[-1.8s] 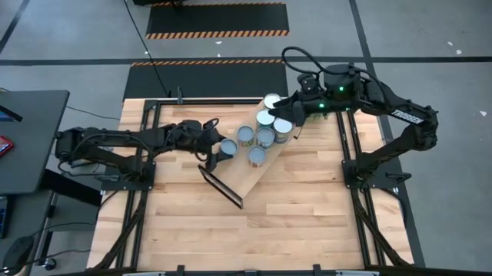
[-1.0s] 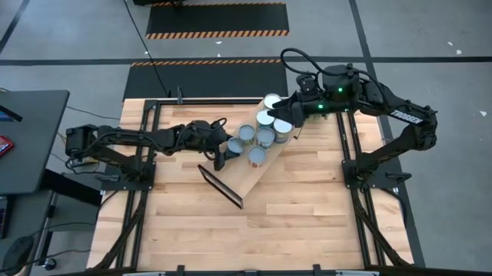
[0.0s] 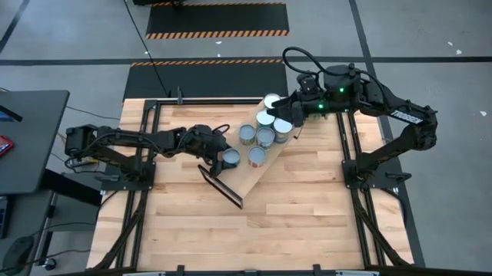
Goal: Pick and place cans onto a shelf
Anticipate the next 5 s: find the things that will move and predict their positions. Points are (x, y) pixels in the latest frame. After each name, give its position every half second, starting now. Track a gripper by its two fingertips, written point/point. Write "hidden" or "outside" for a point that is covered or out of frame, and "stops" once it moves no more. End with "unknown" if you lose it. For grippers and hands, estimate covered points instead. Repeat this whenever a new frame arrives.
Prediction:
short blue can: (231, 157) (231, 157) (231, 157) (231, 157) (234, 159) (239, 163) (241, 165) stops
robot's left gripper: (235, 152)/(236, 167) (235, 148)/(237, 165) (238, 148)/(239, 167) (234, 142)/(236, 162) (220, 127)/(226, 145) (226, 139)/(230, 159) (230, 144)/(234, 164) (232, 139)/(237, 158) (235, 131)/(240, 151) (231, 131)/(236, 151) (211, 125)/(217, 142)
robot's right gripper: (266, 111)/(271, 105) (266, 112)/(271, 106) (266, 113)/(272, 107) (268, 115)/(272, 109) (268, 118)/(273, 110) (267, 116)/(272, 108) (272, 132)/(279, 122) (273, 146)/(281, 134) (270, 158)/(273, 141) (265, 157)/(262, 139) (268, 149)/(259, 127)

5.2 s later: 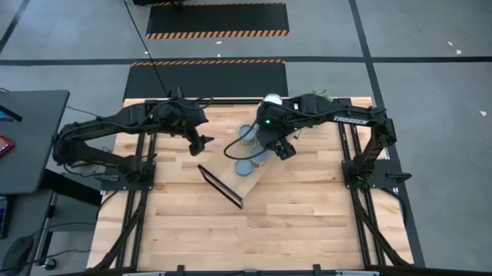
can with orange label: (258, 157) (258, 157) (258, 157) (258, 159) (258, 160) (258, 161) (256, 162) (250, 165) (245, 168) (247, 165) (251, 161)
robot's left gripper: (209, 122)/(214, 139) (209, 123)/(215, 140) (209, 123)/(215, 140) (209, 123)/(215, 140) (210, 125)/(215, 142) (211, 130)/(215, 147) (232, 157)/(231, 175) (225, 160)/(223, 178) (220, 151)/(220, 169) stops
robot's right gripper: (269, 149)/(260, 129) (269, 148)/(259, 130) (269, 148)/(260, 132) (269, 150)/(259, 135) (268, 146)/(260, 131) (262, 140)/(255, 123) (260, 139)/(256, 121) (250, 172)/(245, 153) (251, 173)/(247, 155) (256, 165)/(251, 147) (261, 159)/(257, 142)

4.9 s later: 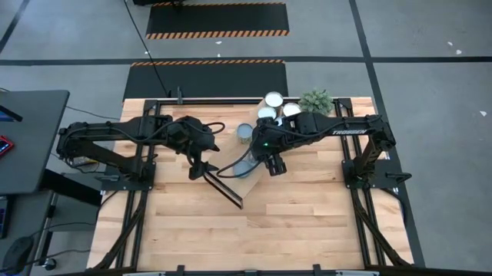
small can with green label: (244, 133) (244, 133) (244, 133) (244, 133) (244, 133) (244, 133) (244, 133) (248, 133) (251, 134) (254, 134) (255, 134)
robot's left gripper: (219, 151)/(219, 169) (219, 151)/(219, 169) (220, 151)/(220, 169) (220, 151)/(220, 169) (220, 143)/(220, 161) (221, 122)/(223, 139) (235, 131)/(234, 146) (237, 132)/(236, 147) (241, 133)/(240, 149) (244, 135)/(242, 151) (245, 136)/(244, 152)
robot's right gripper: (260, 161)/(256, 143) (264, 157)/(259, 140) (263, 163)/(257, 146) (262, 166)/(256, 147) (259, 164)/(253, 142) (280, 172)/(277, 149) (290, 181)/(288, 161) (284, 179)/(284, 160) (282, 175)/(281, 156) (279, 171)/(278, 152) (279, 171)/(279, 152)

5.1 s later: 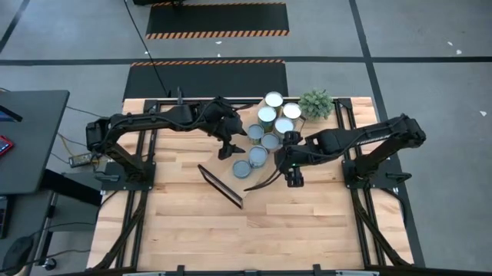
robot's left gripper: (246, 135)/(245, 152) (242, 132)/(241, 149) (233, 161)/(227, 177) (229, 175)/(223, 191) (236, 175)/(231, 191) (241, 174)/(236, 190) (243, 175)/(238, 191) (238, 169)/(234, 185) (222, 148)/(221, 161) (215, 141)/(214, 151) (203, 135)/(203, 143)
robot's right gripper: (280, 172)/(280, 152) (278, 178)/(279, 158) (274, 180)/(276, 160) (257, 189)/(260, 169) (251, 185)/(255, 165) (253, 182)/(258, 163) (253, 179)/(258, 160) (261, 172)/(268, 153) (277, 164)/(286, 148) (286, 158)/(294, 144) (298, 150)/(304, 138)

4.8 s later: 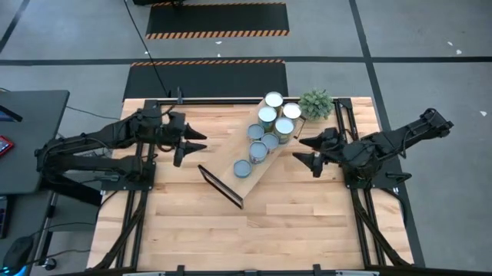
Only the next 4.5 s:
robot's left gripper: (208, 138)/(208, 147) (197, 131)/(197, 138) (181, 128)/(181, 133) (171, 124)/(171, 128) (181, 127)/(181, 130) (189, 139)/(189, 141) (192, 148)/(193, 152) stops
robot's right gripper: (292, 154)/(298, 141) (305, 142)/(309, 133) (313, 138)/(314, 131) (321, 134)/(320, 129) (321, 135)/(319, 132) (317, 133)/(317, 130) (310, 140)/(317, 131) stops

